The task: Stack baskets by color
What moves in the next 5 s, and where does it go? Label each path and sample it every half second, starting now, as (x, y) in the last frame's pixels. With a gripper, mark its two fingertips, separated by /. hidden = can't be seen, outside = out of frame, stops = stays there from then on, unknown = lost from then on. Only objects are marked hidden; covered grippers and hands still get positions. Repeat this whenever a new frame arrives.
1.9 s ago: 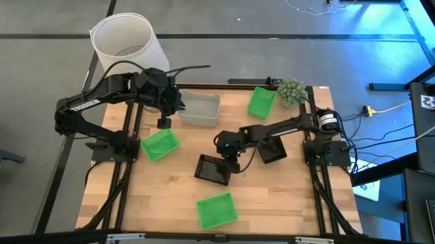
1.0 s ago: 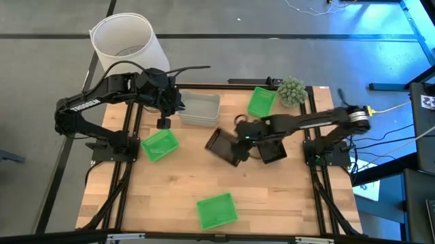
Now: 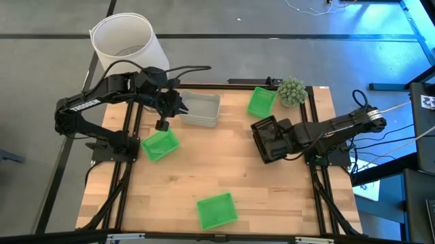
black plastic basket: (268, 136) (268, 142) (266, 144) (264, 144) stops
robot's right gripper: (283, 140)/(283, 140) (281, 146)/(281, 146) (277, 148)/(280, 147) (275, 148)/(278, 147) (275, 146)/(276, 145) (270, 144)/(276, 142) (249, 147)/(252, 141) (246, 137)/(249, 131) (249, 119)/(252, 114) (251, 114)/(255, 110) (251, 114)/(255, 110)

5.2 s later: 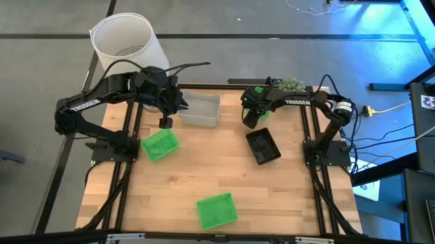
green plastic basket: (261, 102) (260, 103) (258, 103) (245, 121) (233, 138) (222, 158) (219, 174) (220, 180) (220, 184) (221, 183) (225, 181)
robot's left gripper: (188, 106)/(188, 108) (188, 106)/(188, 108) (188, 106)/(188, 108) (188, 106)/(188, 108) (189, 108)/(188, 110) (189, 110)/(188, 112) (189, 114)/(188, 116) (184, 142)/(183, 144) (181, 169)/(181, 171) (192, 199)/(192, 201) (202, 210)/(202, 212)
robot's right gripper: (251, 115)/(254, 111) (250, 114)/(251, 112) (248, 113)/(249, 113) (241, 116)/(241, 116) (233, 143)/(233, 143) (229, 179)/(229, 178) (236, 192)/(236, 192) (238, 195)/(238, 195) (237, 198)/(236, 198) (241, 195)/(241, 195) (243, 194)/(243, 193)

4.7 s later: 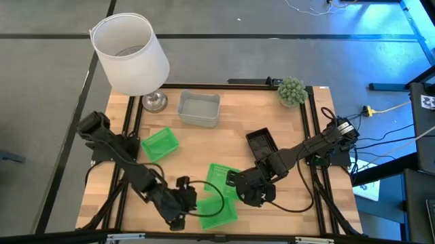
green plastic basket: (222, 181) (226, 180) (228, 179) (229, 176) (231, 173) (230, 173) (221, 176) (210, 176) (207, 177) (206, 181) (206, 187)
green plastic basket: (217, 211) (217, 211) (216, 209) (215, 204) (212, 196) (210, 190) (210, 190) (209, 190) (207, 190) stops
robot's left gripper: (197, 208)/(197, 210) (206, 211)/(206, 213) (208, 206)/(208, 208) (207, 193)/(207, 195) (209, 176)/(209, 178) (209, 174)/(209, 176) (203, 169)/(204, 171) (195, 167)/(196, 169) (186, 157)/(186, 159) (184, 156)/(185, 158) (182, 154)/(182, 156)
robot's right gripper: (241, 195)/(241, 195) (245, 193)/(245, 193) (246, 192)/(246, 192) (246, 192)/(246, 192) (246, 191)/(246, 191) (246, 191)/(246, 191) (241, 189)/(241, 189) (223, 191)/(223, 191) (219, 194)/(219, 194) (215, 196)/(215, 196) (218, 205)/(218, 205)

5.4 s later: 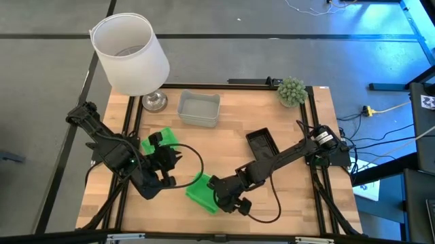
robot's left gripper: (182, 154)/(182, 156) (181, 156)/(182, 158) (171, 161)/(172, 163) (173, 153)/(173, 155) (167, 139)/(171, 142) (171, 145)/(174, 149) (170, 145)/(173, 148) (171, 146)/(174, 149) (172, 146)/(174, 149) (171, 145)/(174, 148) (173, 149)/(173, 150)
robot's right gripper: (219, 205)/(218, 204) (219, 206)/(215, 203) (228, 195)/(224, 191) (236, 186)/(232, 182) (244, 182)/(240, 177) (247, 181)/(243, 177) (247, 181)/(243, 176) (245, 177)/(241, 172) (243, 172)/(240, 168) stops

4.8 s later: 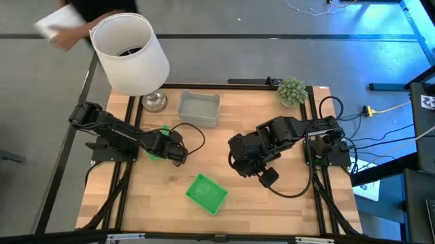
green plastic basket: (160, 143) (169, 149) (188, 161) (206, 179) (207, 184) (208, 188) (208, 190) (208, 191) (210, 190) stops
robot's left gripper: (173, 146)/(175, 149) (180, 155)/(181, 155) (196, 171)/(196, 171) (208, 195)/(208, 195) (207, 205)/(207, 205) (206, 207)/(206, 207) (209, 205)/(208, 207) (210, 204)/(209, 206) (210, 206)/(210, 206) (211, 202)/(211, 203) (214, 197)/(213, 200)
robot's right gripper: (244, 172)/(240, 168) (245, 172)/(241, 168) (260, 170)/(256, 165) (264, 166)/(260, 160) stops

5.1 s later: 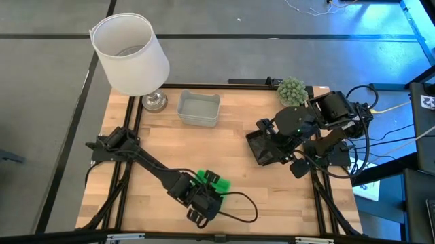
robot's left gripper: (214, 196)/(213, 200) (213, 196)/(213, 196) (213, 194)/(213, 194) (204, 171)/(204, 171) (184, 159)/(184, 159) (164, 153)/(164, 153) (156, 149)/(156, 149) (147, 141)/(147, 141) (143, 139)/(143, 139) (145, 143)/(145, 143) (156, 158)/(156, 158)
robot's right gripper: (263, 166)/(260, 161) (263, 166)/(259, 161) (264, 166)/(260, 161) (264, 167)/(262, 163) (273, 161)/(273, 161) (294, 145)/(294, 145) (299, 141)/(299, 141) (303, 141)/(303, 141) (312, 133)/(312, 133) (303, 136)/(303, 136) (285, 147)/(285, 147)

